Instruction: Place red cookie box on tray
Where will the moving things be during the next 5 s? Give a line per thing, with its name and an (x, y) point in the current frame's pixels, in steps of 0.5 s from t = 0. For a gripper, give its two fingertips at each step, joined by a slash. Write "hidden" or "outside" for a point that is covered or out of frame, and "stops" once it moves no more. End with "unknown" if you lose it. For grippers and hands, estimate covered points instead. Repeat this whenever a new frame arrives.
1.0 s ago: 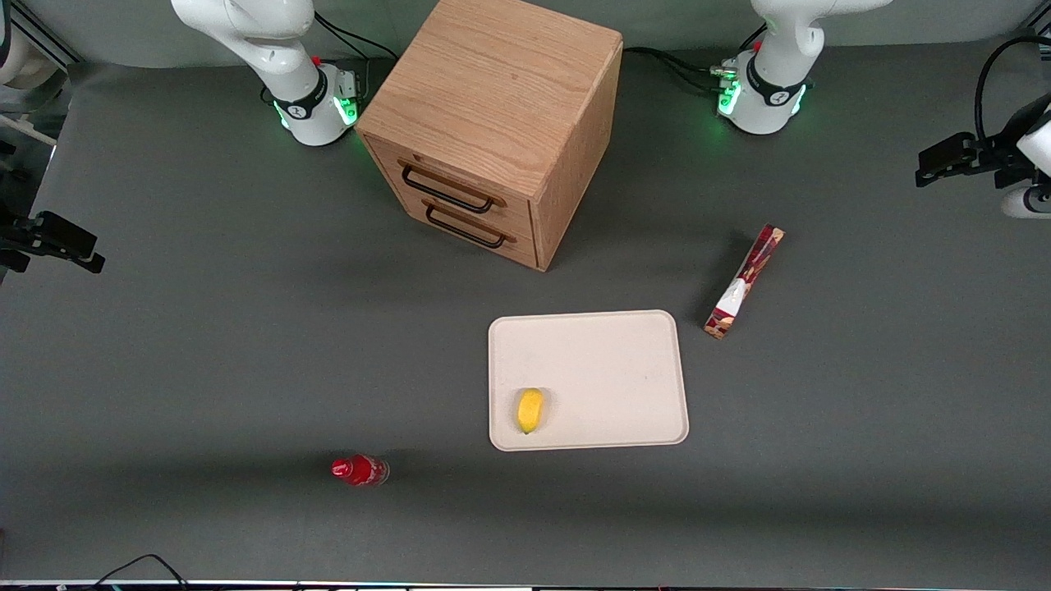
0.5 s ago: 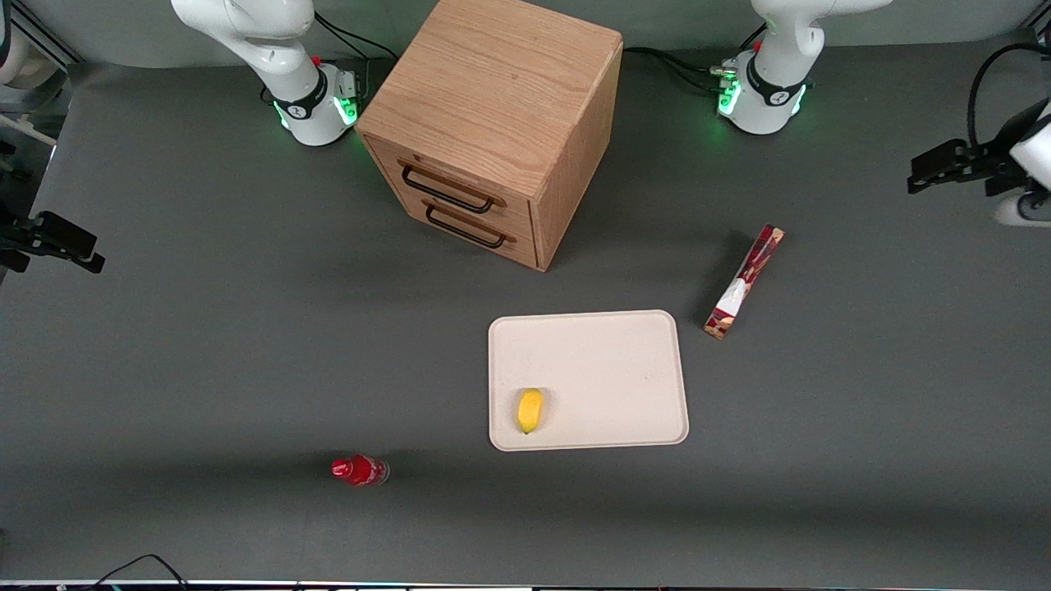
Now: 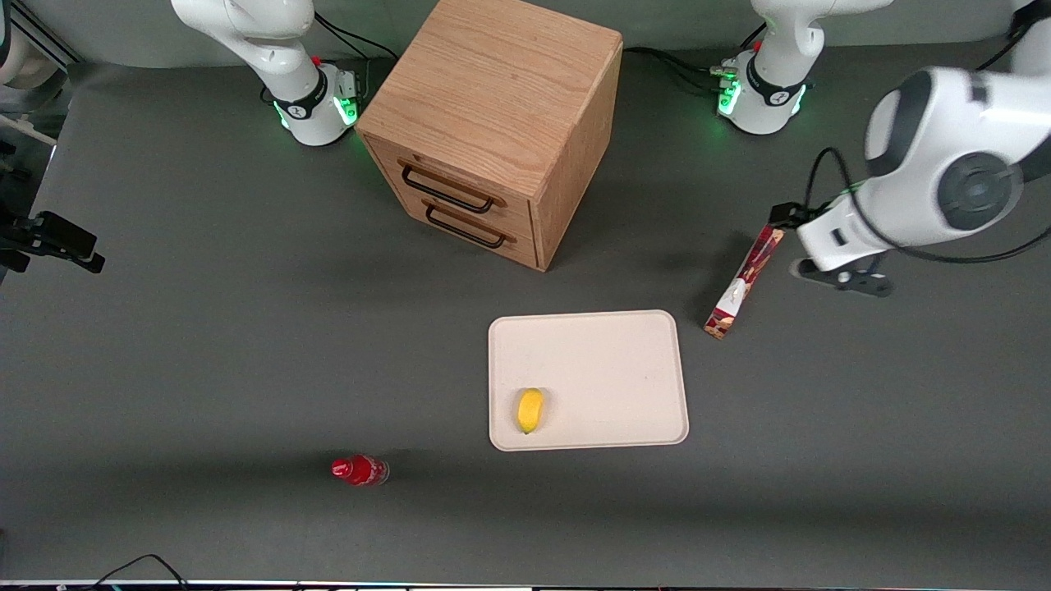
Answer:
red cookie box: (744, 282) (744, 282) (743, 284) (742, 286) (793, 284) (753, 303) (683, 338) (660, 354) stops
gripper: (781, 223)/(835, 236) (738, 250)/(781, 265) (725, 268)/(750, 277) (739, 277)/(744, 279) (785, 275)/(790, 276) (728, 288)/(734, 288) (668, 344)/(672, 343) (646, 351)/(668, 350) (676, 332)/(727, 327) (808, 239)/(871, 238) (878, 142)/(945, 145)

